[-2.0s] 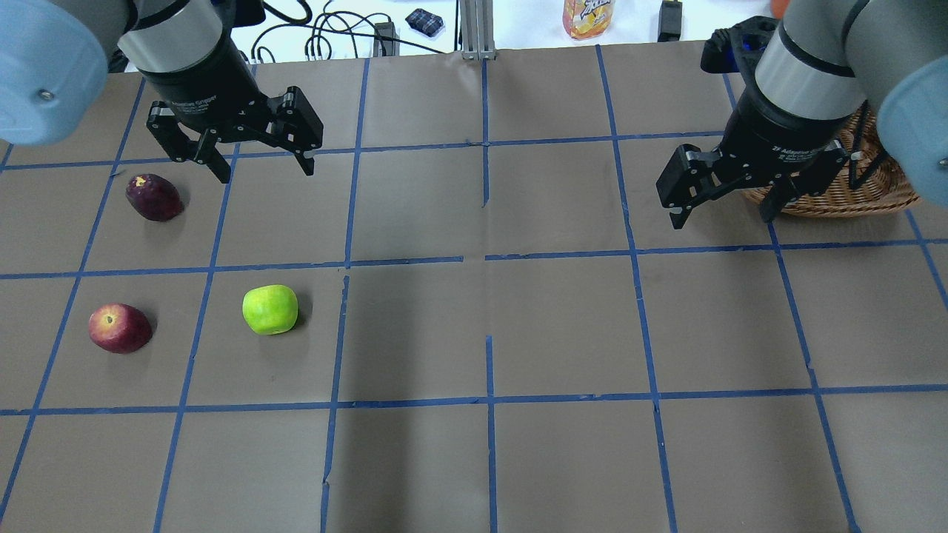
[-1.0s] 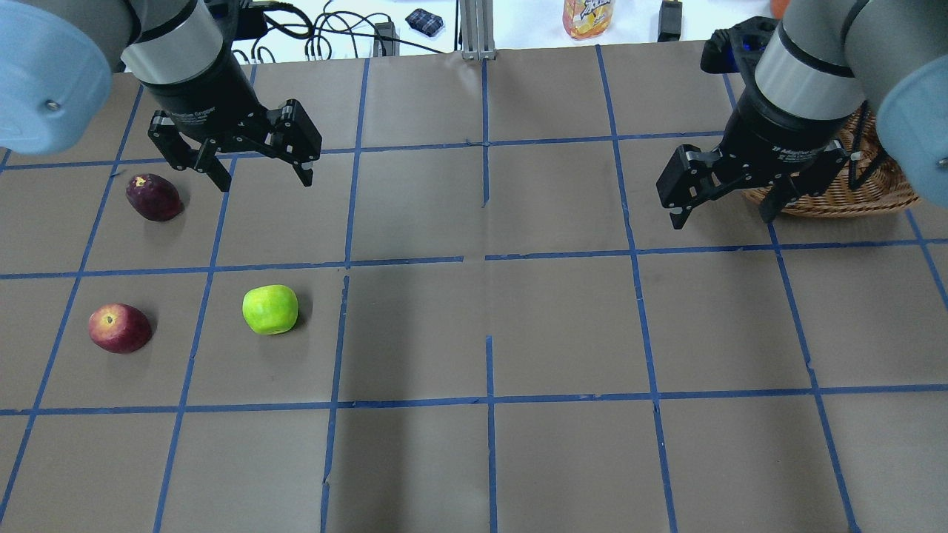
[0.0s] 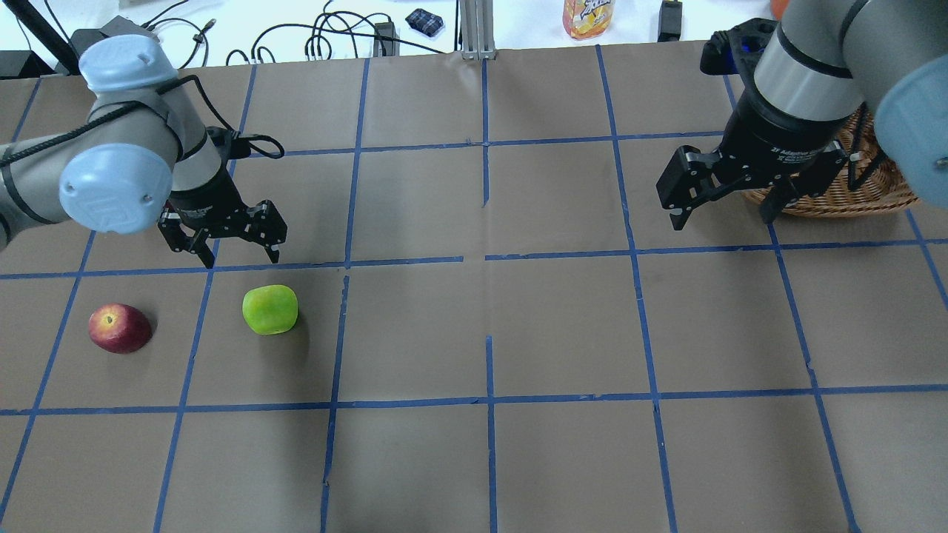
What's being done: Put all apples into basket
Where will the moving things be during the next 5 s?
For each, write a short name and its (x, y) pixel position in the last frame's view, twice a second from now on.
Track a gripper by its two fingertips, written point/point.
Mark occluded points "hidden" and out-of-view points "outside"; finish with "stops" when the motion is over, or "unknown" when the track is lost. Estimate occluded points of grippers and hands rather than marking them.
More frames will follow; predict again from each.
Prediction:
green apple: (270, 309) (270, 309) (272, 309) (340, 291) (408, 274) (477, 256) (483, 255) stops
robot's left gripper: (215, 264)/(274, 259) (236, 298)/(292, 294) (247, 308)/(296, 306) (276, 280)/(322, 272) (381, 243)/(425, 224) (458, 258)/(500, 239) (453, 252)/(502, 231) (373, 188)/(429, 169) (231, 185)/(290, 184) (144, 235)/(196, 242) (98, 287)/(142, 300)
robot's right gripper: (677, 224)/(758, 218) (676, 225)/(758, 220) (676, 227)/(758, 222) (676, 224)/(757, 219) (676, 224)/(757, 219) (675, 224)/(756, 219) (677, 223)/(758, 222) (649, 235)/(723, 236) (563, 216)/(628, 219) (500, 228)/(559, 230) (472, 236)/(528, 234)

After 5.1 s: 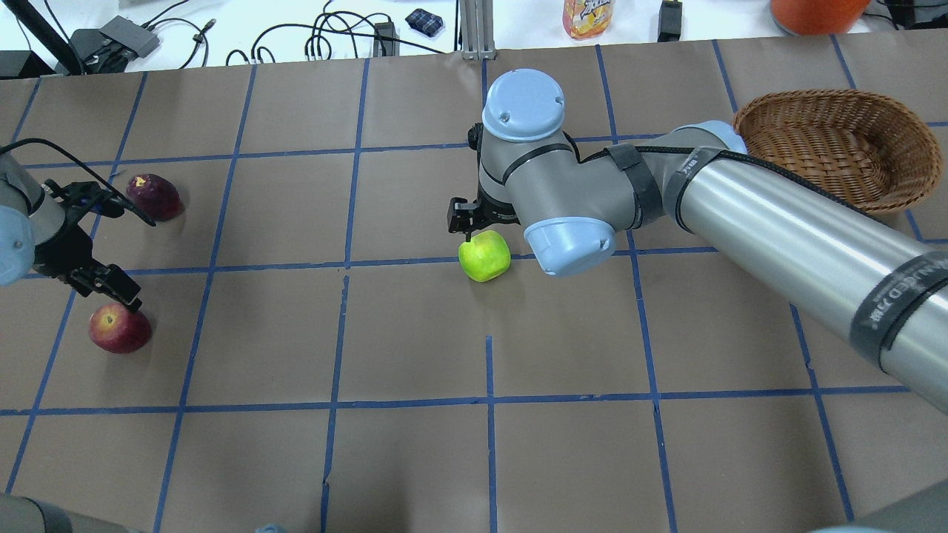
green apple: (484, 256) (484, 256) (485, 257) (486, 254) (516, 236) (619, 204) (778, 187) (864, 172) (904, 150) (908, 141) (895, 151)
red apple: (120, 327) (120, 327) (119, 327) (128, 306) (170, 262) (266, 224) (403, 219) (478, 240) (484, 246) stops
robot's left gripper: (94, 292)/(138, 306) (90, 313)/(134, 328) (102, 320)/(143, 333) (101, 307)/(138, 318) (143, 252)/(185, 260) (247, 217)/(293, 216) (386, 218)/(428, 208) (457, 244)/(496, 231) (455, 252)/(505, 236) (374, 198)/(429, 185) (223, 156)/(278, 154)
robot's right gripper: (471, 238)/(526, 235) (465, 249)/(518, 243) (461, 257)/(513, 253) (459, 258)/(508, 253) (472, 239)/(521, 235) (594, 200)/(650, 196) (753, 184)/(811, 179) (831, 174)/(890, 166) (877, 152)/(936, 142) (878, 142)/(934, 131) (866, 154)/(920, 144)

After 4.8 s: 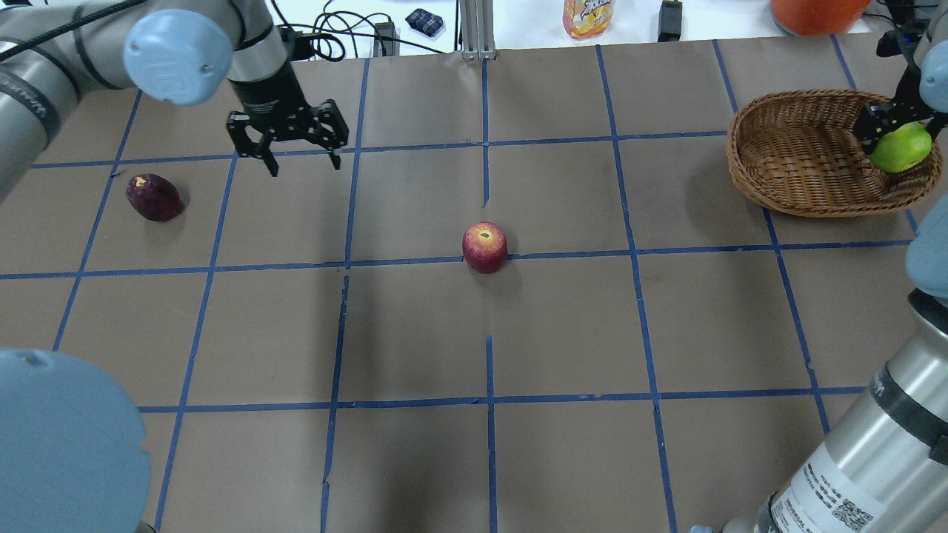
red apple: (484, 247) (484, 247) (484, 247) (484, 247) (484, 247) (484, 247) (484, 247) (484, 247) (487, 240) (564, 201) (701, 164)
dark purple apple: (154, 197) (154, 197) (154, 197) (154, 197) (153, 197) (173, 187) (217, 181) (271, 179) (325, 177) (392, 185) (457, 213)
robot's left gripper: (280, 172)/(337, 166) (169, 146)/(220, 149) (117, 165)/(162, 175) (121, 179)/(162, 190) (133, 188)/(169, 197) (150, 176)/(183, 184) (202, 167)/(240, 171) (256, 176)/(297, 172) (301, 177)/(343, 169) (369, 182)/(410, 172) (445, 211)/(486, 200)
robot's right gripper: (870, 149)/(925, 139) (864, 156)/(920, 145) (864, 146)/(925, 135) (777, 129)/(839, 128) (622, 140)/(684, 147) (522, 175)/(579, 186) (471, 216)/(523, 230) (460, 238)/(510, 252) (463, 240)/(505, 253) (515, 197)/(557, 211) (692, 161)/(741, 171)

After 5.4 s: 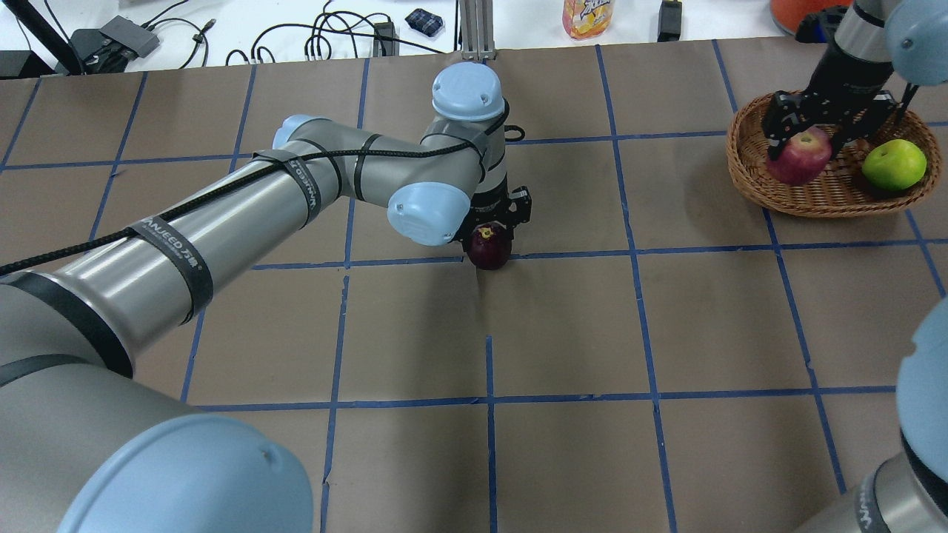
red apple: (798, 154) (849, 154) (853, 166) (848, 173) (846, 176) (846, 176) (846, 176) hidden hidden (846, 176) (846, 176)
robot's left gripper: (466, 246)/(506, 236) (459, 252)/(509, 239) (431, 221)/(490, 206) (358, 200)/(431, 188) (291, 213)/(364, 212) (252, 184)/(324, 184) (243, 182)/(316, 180) stops
robot's right gripper: (775, 156)/(826, 156) (829, 158)/(878, 152) (831, 169)/(878, 165) (828, 173)/(874, 168) (824, 172)/(881, 168) (757, 158)/(816, 163) (618, 170)/(677, 182) (522, 200)/(578, 215) (478, 225)/(530, 240) (463, 237)/(514, 252) (458, 249)/(507, 264)

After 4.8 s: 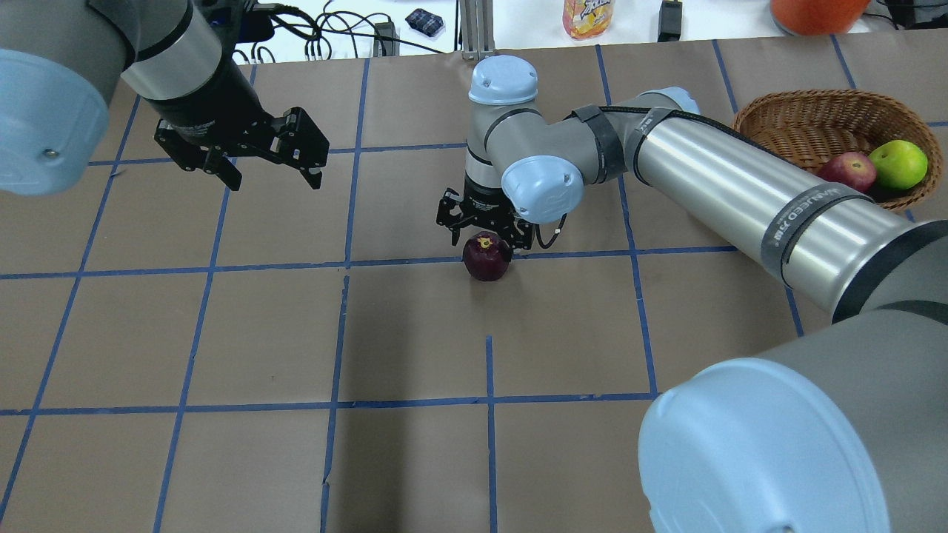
dark purple apple: (486, 256) (489, 253) (520, 221) (681, 171) (772, 150) (796, 151) (792, 155) (786, 160) stops
robot's right gripper: (458, 244)/(508, 259) (464, 256)/(507, 269) (499, 216)/(543, 232) (638, 158)/(689, 173) (762, 153)/(820, 158) (768, 152)/(821, 157) (767, 159)/(816, 164) (759, 162)/(807, 167) (755, 165)/(810, 170) (768, 158)/(828, 163) (752, 140)/(820, 149)

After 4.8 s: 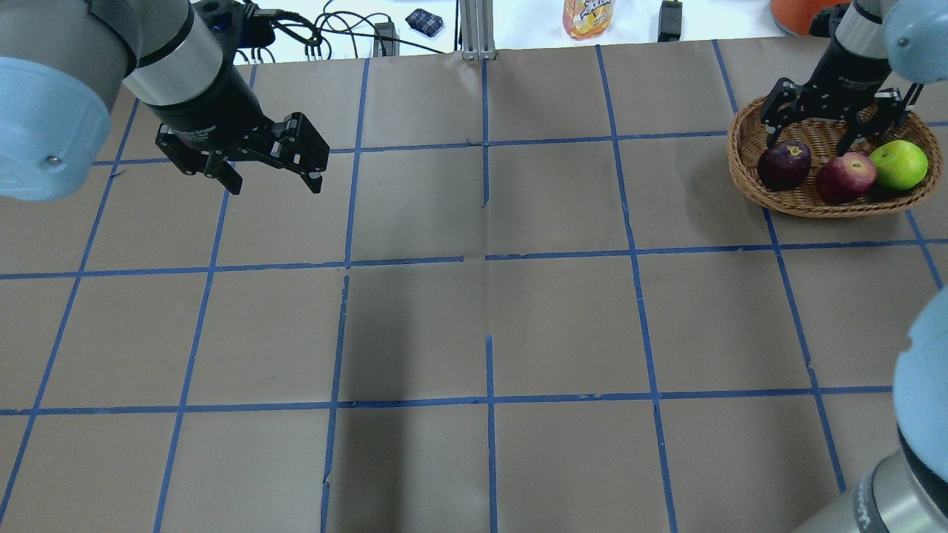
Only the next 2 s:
robot's right gripper: (770, 144)/(834, 152) (715, 164)/(789, 169) (685, 197)/(766, 198) (683, 208)/(767, 207) (683, 211)/(767, 210)

